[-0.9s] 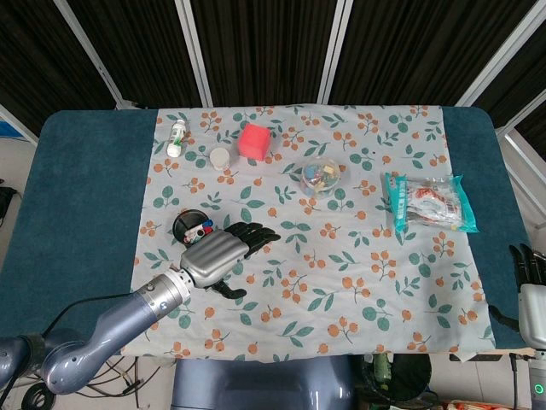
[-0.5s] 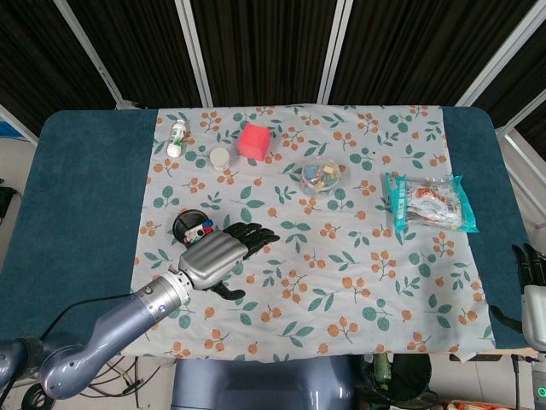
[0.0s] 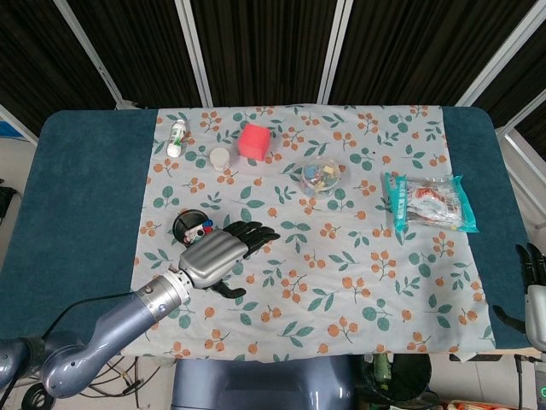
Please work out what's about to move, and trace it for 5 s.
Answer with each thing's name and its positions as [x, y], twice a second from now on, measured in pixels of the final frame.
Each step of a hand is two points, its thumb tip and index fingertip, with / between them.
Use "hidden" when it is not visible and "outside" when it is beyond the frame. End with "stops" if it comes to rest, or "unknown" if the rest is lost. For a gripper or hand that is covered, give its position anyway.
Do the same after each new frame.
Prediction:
small teal cylinder with key ring: [195, 238] hidden hidden [195, 238] [195, 238] [195, 238] [195, 239] [196, 239] [191, 236] [183, 225] [154, 220]
left robot hand: [246, 291]/[280, 236] [221, 266]/[247, 208] [186, 259]/[204, 210] [181, 253]/[188, 220] [195, 249]/[201, 225] [192, 246]/[196, 228] [192, 246]/[196, 232] [193, 247]/[197, 234] [188, 245]/[192, 232] [183, 231]/[183, 216] [160, 219]/[154, 210]

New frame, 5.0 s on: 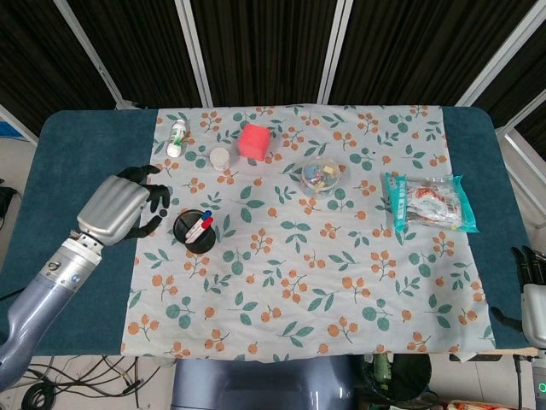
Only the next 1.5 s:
small teal cylinder with key ring: [154, 220] [113, 229] [147, 244] [165, 268]
left robot hand: [160, 219]/[154, 210] [117, 234]/[119, 225] [152, 247]/[157, 240] [156, 260]/[175, 232]

